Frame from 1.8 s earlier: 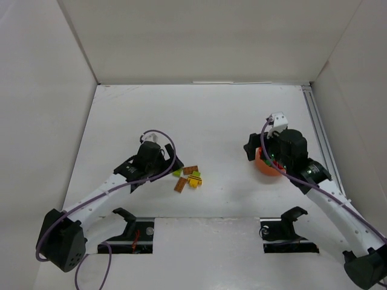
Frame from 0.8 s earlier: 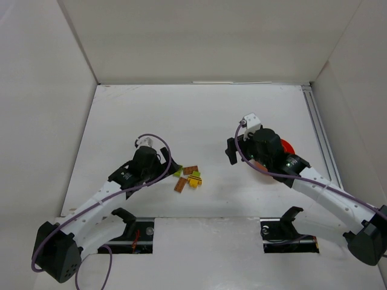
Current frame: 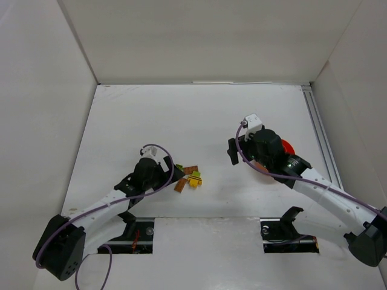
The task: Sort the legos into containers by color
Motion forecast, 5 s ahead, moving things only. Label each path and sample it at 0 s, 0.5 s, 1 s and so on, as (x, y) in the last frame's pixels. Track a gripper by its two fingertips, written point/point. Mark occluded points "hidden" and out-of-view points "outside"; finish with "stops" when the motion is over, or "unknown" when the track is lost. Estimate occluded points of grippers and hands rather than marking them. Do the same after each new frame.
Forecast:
brown flat lego plate: (180, 185) (180, 185) hidden hidden hidden (204, 161) hidden hidden hidden (246, 134) (274, 133)
yellow lego with black stripes: (195, 181) (195, 181) (197, 181) (206, 179) stops
small lime green lego brick: (197, 174) (197, 174) (197, 174) hidden (204, 169) (204, 169) (204, 169) hidden hidden hidden (204, 169)
robot's left gripper: (169, 180)/(184, 173) (171, 184)/(182, 180) (176, 185)/(186, 183) (189, 182)/(196, 181) (186, 180)/(191, 179) (197, 164)/(203, 167) (201, 162)/(206, 165) (202, 162)/(207, 166) (196, 153)/(214, 165) (177, 142)/(199, 146) (169, 137)/(189, 137)
robot's right gripper: (228, 150)/(247, 141) (229, 150)/(248, 142) (230, 151)/(249, 143) (231, 153)/(250, 144) (232, 153)/(251, 145) (216, 154)/(225, 143) (210, 161)/(217, 154) (206, 156)/(208, 155) (208, 151)/(208, 151) (256, 125)/(258, 125) (280, 130)/(282, 130)

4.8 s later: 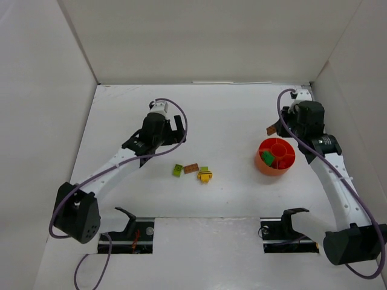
brown flat lego plate: (272, 129) (274, 137) (270, 143) (267, 146) hidden hidden hidden hidden hidden hidden hidden
robot's left gripper: (166, 135)/(186, 133) (170, 138)/(189, 139) (169, 146)/(188, 146) (168, 155)/(187, 154) (163, 153)/(182, 148) (155, 167)/(172, 157) (153, 171)/(170, 161) (148, 165)/(166, 153) stops
robot's right gripper: (276, 124)/(278, 124) (278, 132)/(280, 132) (274, 138)/(275, 138) (268, 140)/(272, 140) (245, 137)/(257, 131) (194, 172)/(197, 157) (186, 167)/(189, 152) (186, 170)/(188, 158) (188, 159)/(189, 155) (187, 139)/(191, 131) (193, 156)/(196, 146)

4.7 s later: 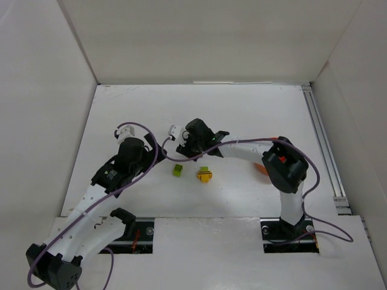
brown flat lego plate: hidden hidden (195, 150) (195, 150) (195, 150) (195, 150) hidden (218, 123) (256, 126) (267, 135) hidden
robot's left gripper: (147, 162)/(165, 151) (147, 163)/(165, 152) (147, 163)/(165, 152) (147, 162)/(165, 151) (146, 162)/(164, 151) (146, 162)/(164, 151) (146, 162)/(164, 151) (148, 161)/(166, 151) (155, 154)/(174, 146) stops
robot's right gripper: (187, 155)/(190, 147) (193, 155)/(196, 147) (192, 149)/(193, 147) (189, 140)/(192, 135) (188, 152)/(192, 142) (190, 150)/(195, 141) (190, 148)/(193, 143) (205, 126)/(208, 122) (260, 126)/(266, 124) (266, 133)/(272, 132) (262, 138)/(271, 138)

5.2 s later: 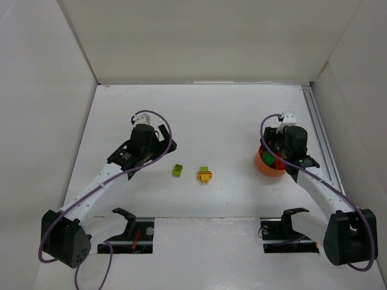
lime green lego brick: (178, 170) (178, 170) (178, 170) (178, 169) (185, 156) hidden hidden hidden hidden hidden hidden
robot's left gripper: (157, 152)/(175, 144) (160, 155)/(179, 148) (165, 168)/(183, 164) (174, 169)/(180, 169) (191, 143)/(197, 142) (239, 119)/(245, 121) (274, 123)/(278, 126) (281, 124)/(285, 127) (282, 127)/(287, 130) (279, 129)/(284, 133) (275, 121)/(280, 124)
robot's right gripper: (260, 139)/(273, 138) (252, 135)/(269, 131) (252, 133)/(272, 127) (255, 135)/(275, 130) (271, 134)/(293, 136) (291, 145)/(311, 155) (317, 126)/(339, 140) (316, 128)/(339, 141) (316, 127)/(338, 140) (305, 122)/(329, 129) (303, 122)/(328, 128)

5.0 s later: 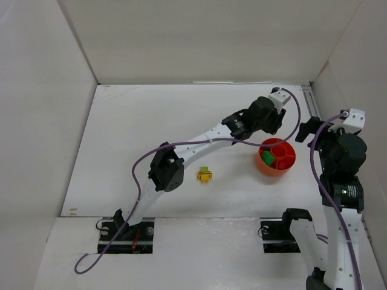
robot's left gripper: (275, 121)/(280, 124) (274, 130)/(279, 134) (282, 143)/(286, 147) (284, 142)/(288, 146) (281, 138)/(291, 147) (268, 135)/(285, 150) (236, 115)/(257, 126) (174, 130)/(196, 128) (164, 151)/(185, 146) (161, 166)/(181, 160) (161, 170)/(179, 163)
robot's right gripper: (303, 122)/(328, 128) (312, 124)/(337, 134) (312, 124)/(337, 134) (312, 124)/(337, 134) (312, 124)/(337, 134) (312, 125)/(338, 134) (311, 124)/(336, 133) (284, 124)/(308, 126) (222, 154)/(238, 143) (204, 160)/(218, 154) (199, 165)/(210, 162)

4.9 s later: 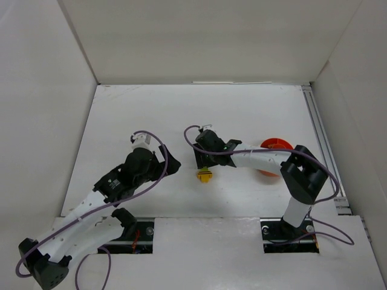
yellow lego with black stripes: (205, 176) (205, 176) (206, 156) (202, 148) (202, 146) (201, 145) (203, 150) (203, 151) (204, 146) (207, 143) (224, 159)
small lime green lego brick: (204, 169) hidden (205, 147) (203, 141) (202, 140) hidden (224, 120) (249, 121) (272, 133) (278, 151) (278, 153)
robot's left gripper: (161, 169)/(179, 163) (160, 170)/(179, 163) (169, 169)/(186, 165) (185, 156)/(202, 154) (194, 148)/(206, 146) (196, 147)/(203, 146) (199, 150)/(205, 149) (196, 157)/(202, 156) (198, 143)/(205, 143) (205, 143)/(211, 144) (224, 158)/(226, 164)
robot's right gripper: (198, 164)/(211, 161) (200, 167)/(206, 166) (200, 146)/(206, 146) (200, 136)/(206, 137) (200, 136)/(205, 137) (196, 133)/(201, 135) (204, 127)/(209, 129) (247, 112)/(252, 115) (278, 132)/(285, 135) (279, 143)/(288, 148) (255, 140)/(267, 138)

